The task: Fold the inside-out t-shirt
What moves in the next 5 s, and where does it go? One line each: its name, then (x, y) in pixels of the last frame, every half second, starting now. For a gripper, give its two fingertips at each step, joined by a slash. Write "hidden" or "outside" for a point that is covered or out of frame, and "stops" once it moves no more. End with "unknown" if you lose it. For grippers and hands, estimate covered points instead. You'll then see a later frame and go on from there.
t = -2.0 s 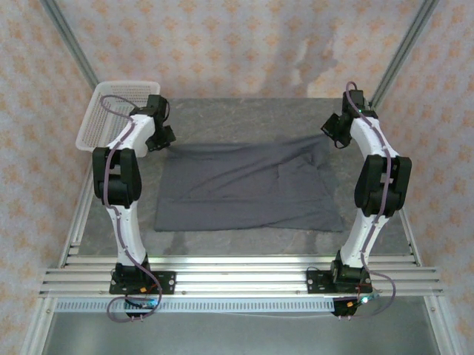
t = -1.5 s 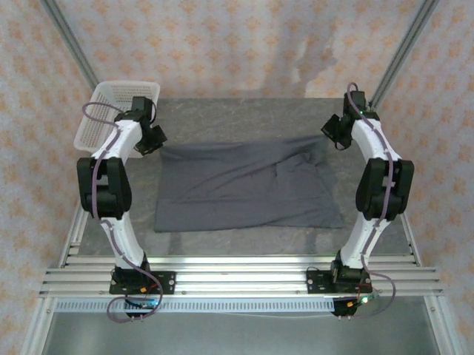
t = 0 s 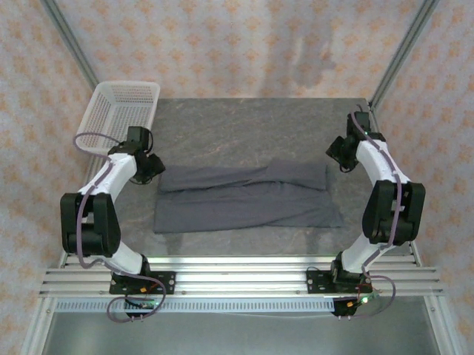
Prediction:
dark grey t-shirt: (247, 196) (247, 196) (248, 195) (248, 196) (248, 197) (247, 197) (247, 197) (247, 197) (245, 190) (233, 177) (226, 171)
robot's left gripper: (150, 175)/(159, 170) (171, 166)/(180, 162) (171, 168)/(181, 164) (172, 168)/(183, 163) (179, 166)/(190, 162) (183, 168)/(194, 164) (183, 168)/(194, 164) (189, 174)/(189, 174) (199, 164)/(199, 164) (225, 118)/(225, 118) (222, 117)/(222, 117)
robot's right gripper: (332, 155)/(340, 161) (320, 157)/(324, 160) (321, 156)/(321, 156) (320, 186)/(320, 186) (299, 161)/(307, 167) (286, 169)/(291, 172) (278, 191)/(279, 191) (307, 173)/(309, 174) (310, 182)/(310, 182) (276, 204)/(276, 204) (252, 193)/(253, 193)

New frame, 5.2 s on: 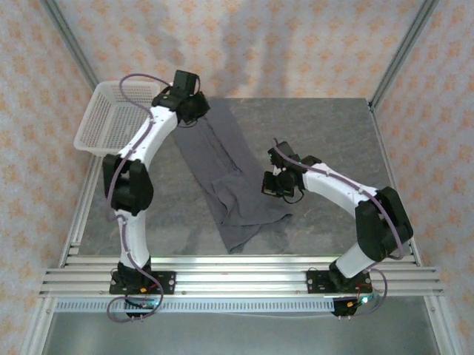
dark grey t-shirt: (226, 171) (226, 171) (222, 164) (221, 163) (221, 163) (221, 163) (221, 163) (220, 160) (220, 153) (219, 147) (217, 139)
robot's left gripper: (202, 110)/(202, 110) (197, 146)/(197, 146) (212, 122)/(212, 122) (190, 120)/(195, 116) (176, 182)/(187, 174) (186, 208)/(201, 199) (190, 205)/(199, 199) (196, 202)/(197, 201) (202, 206)/(202, 206) (196, 183)/(196, 183) (186, 135)/(186, 135)
robot's right gripper: (267, 191)/(267, 191) (268, 201)/(268, 201) (244, 203)/(244, 203) (264, 190)/(272, 193) (252, 204)/(263, 208) (255, 208)/(255, 208) (255, 208)/(255, 208) (255, 207)/(255, 207) (260, 211)/(260, 211) (255, 175)/(255, 175) (246, 113)/(246, 113)

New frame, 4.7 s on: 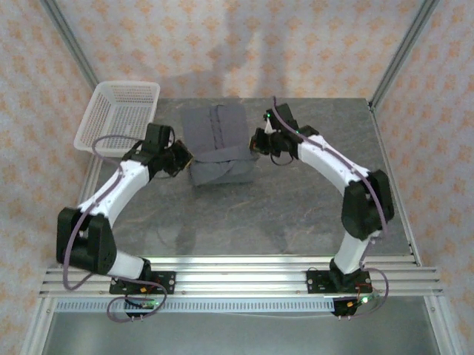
dark grey t-shirt: (218, 144) (216, 136) (216, 136) (216, 136) (222, 155) (232, 186) stops
robot's left gripper: (190, 158)/(190, 158) (185, 125)/(185, 125) (176, 127)/(184, 115) (185, 156)/(196, 146) (196, 167)/(196, 167) (194, 204)/(205, 196) (204, 199)/(213, 192) (208, 173)/(208, 173) (190, 152)/(196, 143) (185, 165)/(197, 156) (193, 172)/(203, 165)
robot's right gripper: (252, 146)/(252, 146) (241, 101)/(241, 101) (244, 105)/(258, 112) (247, 139)/(260, 144) (254, 161)/(254, 161) (270, 191)/(283, 196) (259, 171)/(266, 175) (260, 161)/(260, 161) (269, 141)/(275, 147) (263, 158)/(274, 165) (257, 155)/(268, 160)

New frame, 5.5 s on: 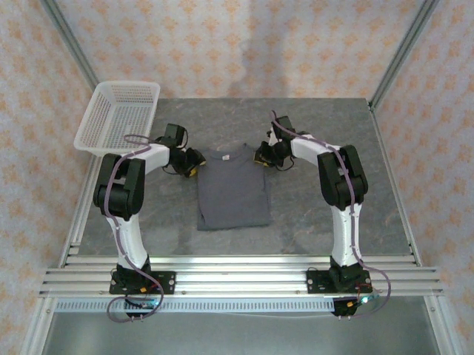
dark grey t-shirt: (233, 189) (233, 187) (238, 180) (239, 98) (241, 174) (245, 158) (245, 162) (244, 163) (241, 165) (241, 166) (255, 170)
robot's left gripper: (198, 170)/(204, 163) (207, 164)/(213, 159) (226, 150)/(226, 150) (213, 96)/(213, 96) (212, 176)/(212, 176) (215, 148)/(215, 148) (219, 156)/(219, 156) (205, 147)/(211, 144) (216, 175)/(217, 175) (209, 153)/(215, 148) (206, 158)/(212, 153)
robot's right gripper: (256, 160)/(259, 161) (257, 161)/(258, 161) (260, 153)/(260, 153) (270, 95)/(270, 95) (269, 176)/(269, 176) (275, 155)/(275, 155) (274, 159)/(279, 162) (267, 142)/(276, 146) (260, 161)/(267, 163) (267, 146)/(274, 150) (283, 140)/(296, 150)

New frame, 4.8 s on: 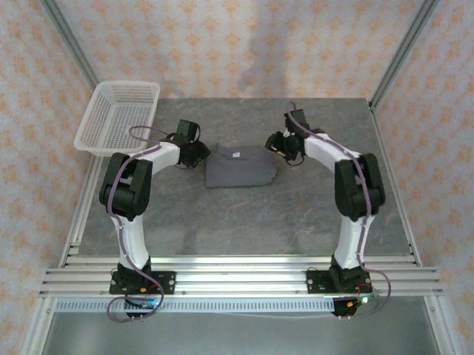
dark grey t-shirt: (241, 166) (277, 176) (321, 200) (321, 200) (335, 173) (345, 135) (346, 120) stops
robot's left gripper: (200, 158)/(206, 153) (249, 159)/(256, 155) (264, 163)/(279, 155) (238, 125)/(260, 124) (240, 164)/(255, 182) (228, 166)/(245, 185) (216, 157)/(238, 174) (167, 154)/(199, 158) (120, 175)/(148, 165) (123, 171)/(149, 163) (143, 168)/(168, 166)
robot's right gripper: (269, 147)/(277, 152) (314, 163)/(321, 178) (322, 191)/(322, 213) (319, 203)/(319, 216) (331, 176)/(331, 184) (341, 141)/(344, 147) (343, 121)/(349, 129) (346, 122)/(358, 135) (339, 169)/(363, 181) (322, 165)/(346, 172) (322, 163)/(346, 170)

